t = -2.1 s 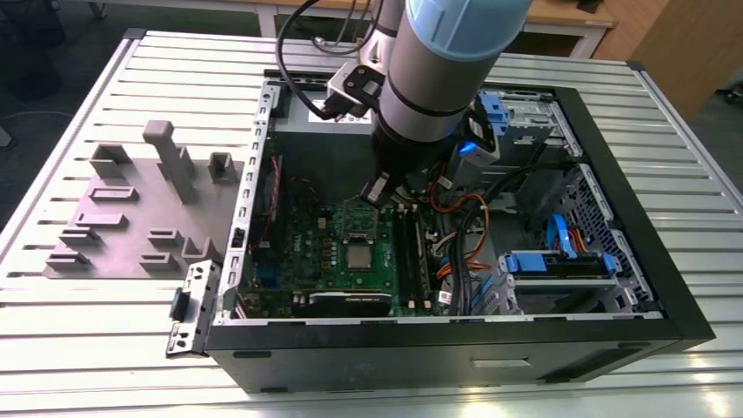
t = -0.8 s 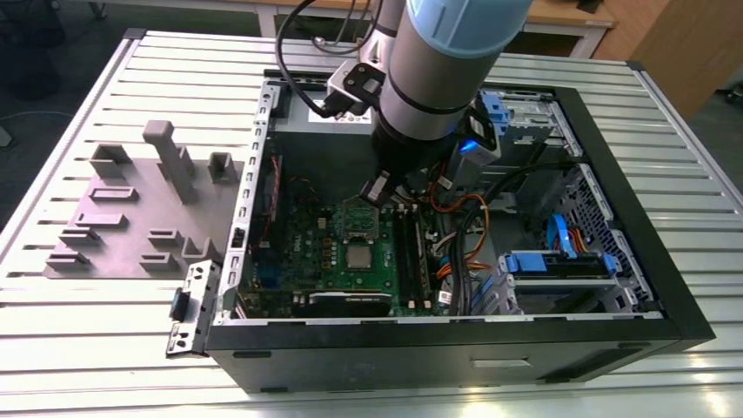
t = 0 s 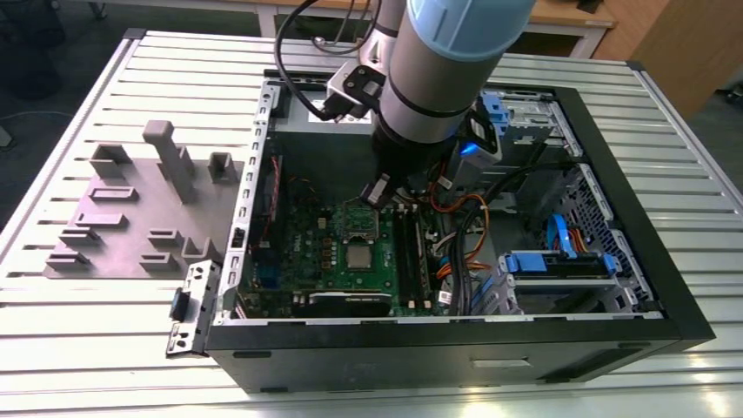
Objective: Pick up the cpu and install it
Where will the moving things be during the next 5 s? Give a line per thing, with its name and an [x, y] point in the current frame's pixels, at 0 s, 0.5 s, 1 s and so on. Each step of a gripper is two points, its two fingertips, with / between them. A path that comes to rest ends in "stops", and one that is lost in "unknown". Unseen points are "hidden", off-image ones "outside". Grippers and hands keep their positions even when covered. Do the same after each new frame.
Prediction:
gripper: [387, 198]/[387, 198] [387, 201]/[387, 201] [386, 203]/[386, 204] [386, 205]/[386, 206] [386, 207]/[386, 207] [386, 209]/[386, 209] stops

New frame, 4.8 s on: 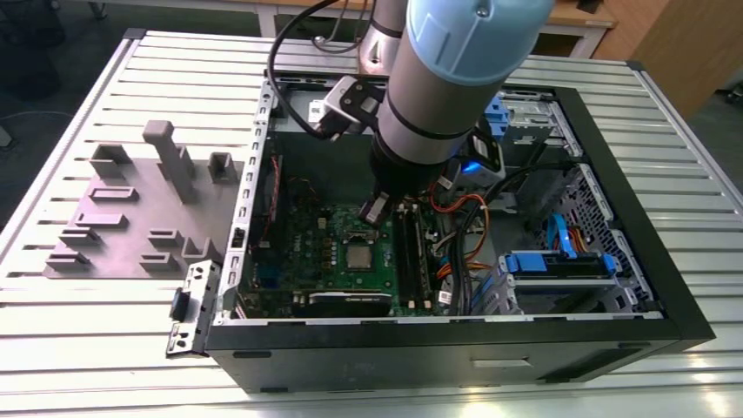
metal CPU socket load plate: [359, 230] [359, 232] [359, 233] [359, 235] [359, 250] [359, 258] stops
gripper: [387, 212]/[386, 213] [387, 213]/[386, 214] [387, 214]/[386, 215] [387, 216]/[387, 216] [387, 217]/[387, 217] [387, 218]/[387, 218] [387, 219]/[387, 219] [386, 221]/[385, 222] [385, 222]/[385, 222] [379, 222]/[379, 223] [375, 228]/[375, 228]

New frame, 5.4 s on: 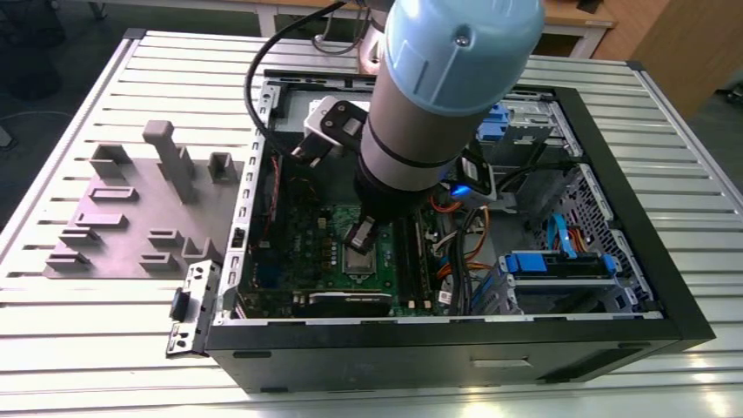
gripper: [375, 233]/[375, 233] [375, 238]/[374, 238] [370, 238]/[369, 239] [368, 238]/[368, 239] [367, 238]/[367, 239] [366, 238]/[365, 239] [364, 239]/[364, 239] [363, 239]/[362, 239] [361, 239]/[361, 239] [361, 237]/[361, 237] [367, 233]/[366, 233]

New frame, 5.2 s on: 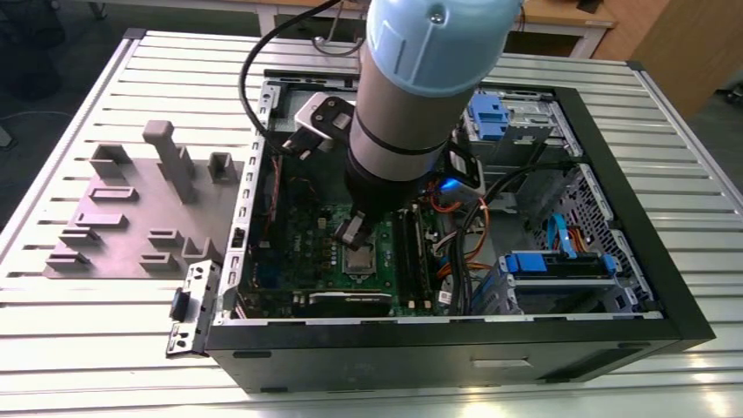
gripper: [370, 232]/[369, 232] [377, 230]/[377, 230] [377, 228]/[377, 229] [377, 221]/[377, 222] [382, 218]/[381, 218] [388, 215]/[387, 216] [391, 212]/[390, 212] [392, 205]/[392, 206] [393, 201]/[393, 201] stops

